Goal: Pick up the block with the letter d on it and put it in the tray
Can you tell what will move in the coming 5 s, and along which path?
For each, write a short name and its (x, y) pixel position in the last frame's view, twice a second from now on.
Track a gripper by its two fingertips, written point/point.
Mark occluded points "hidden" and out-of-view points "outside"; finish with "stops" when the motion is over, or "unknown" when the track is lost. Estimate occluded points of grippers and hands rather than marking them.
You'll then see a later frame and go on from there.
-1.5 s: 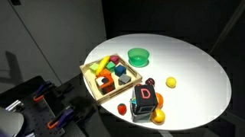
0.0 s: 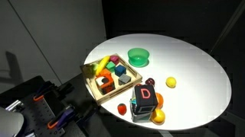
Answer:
gripper: outside outside (80, 10)/(77, 5) (107, 23)/(102, 17) (114, 31)/(108, 23) (114, 33)/(109, 25) (118, 53)/(113, 42) (124, 68)/(119, 53) (135, 79)/(128, 63) (141, 85)/(133, 70) (143, 94)/(135, 77)

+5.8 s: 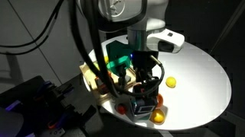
black soft block with red letter D: (145, 99) (145, 99) (145, 99) (145, 101) (143, 99) (138, 90) (132, 80) (126, 71) (124, 66) (121, 63) (116, 62)
gripper: (147, 100)/(139, 83) (147, 102)/(138, 85) (146, 104)/(138, 87) (146, 107)/(138, 90) (145, 101)/(140, 92) (137, 90)/(134, 86) (132, 78)/(129, 76) (127, 69)/(125, 67) (123, 62)/(122, 62) (120, 61)/(119, 61) (115, 59)/(113, 59)

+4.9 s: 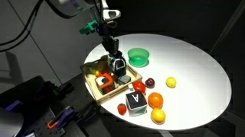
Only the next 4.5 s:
black soft block with red letter D: (117, 62) (112, 63) (109, 64) (111, 65) (114, 67) stops
gripper: (116, 59)/(115, 59) (111, 61)/(110, 60) (110, 63)/(106, 62) (112, 62)/(103, 60) (109, 60)/(101, 57) (106, 57)/(98, 53) (97, 53)/(91, 48) (86, 47)/(81, 43) (81, 36)/(74, 33) (77, 26)/(67, 24)

